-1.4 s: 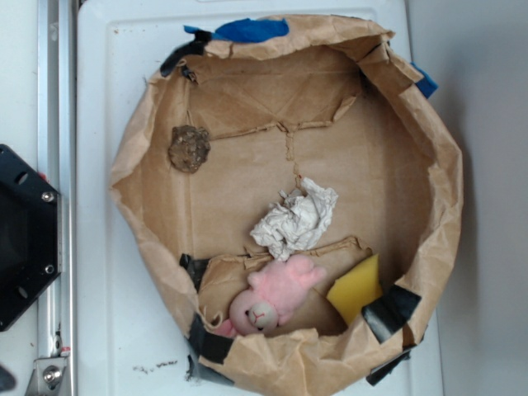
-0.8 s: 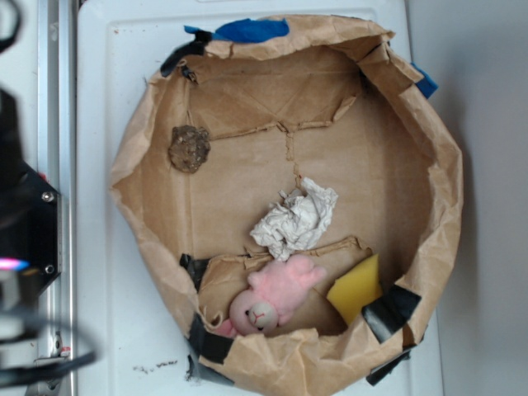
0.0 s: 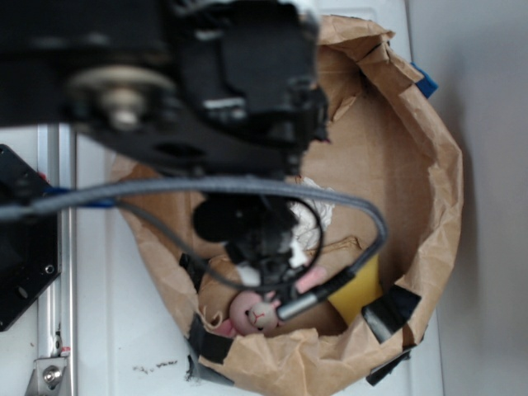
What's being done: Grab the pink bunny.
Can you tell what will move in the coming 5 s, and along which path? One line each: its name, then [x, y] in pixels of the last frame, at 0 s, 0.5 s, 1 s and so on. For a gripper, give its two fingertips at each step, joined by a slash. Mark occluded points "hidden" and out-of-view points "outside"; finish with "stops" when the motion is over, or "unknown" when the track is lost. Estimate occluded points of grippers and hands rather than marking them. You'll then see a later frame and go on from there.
pink plush bunny: [272, 297] [272, 297] [272, 297] [272, 297] [272, 297] hidden hidden hidden [266, 280] [241, 205] [241, 155]
crumpled white paper: [295, 220] [295, 220] [295, 220] [295, 220] [296, 220] [296, 220] [297, 220] [299, 219] [299, 211] [291, 215] [295, 231]
robot's right gripper: [210, 153]/[254, 257] [231, 163]/[281, 257] [233, 162]/[283, 257] [229, 177]/[271, 259] [230, 202]/[266, 274] [239, 240]/[277, 316] [260, 275]/[297, 350] [255, 287]/[287, 358] [250, 274]/[276, 331] [242, 187]/[268, 243] [249, 119]/[260, 190]

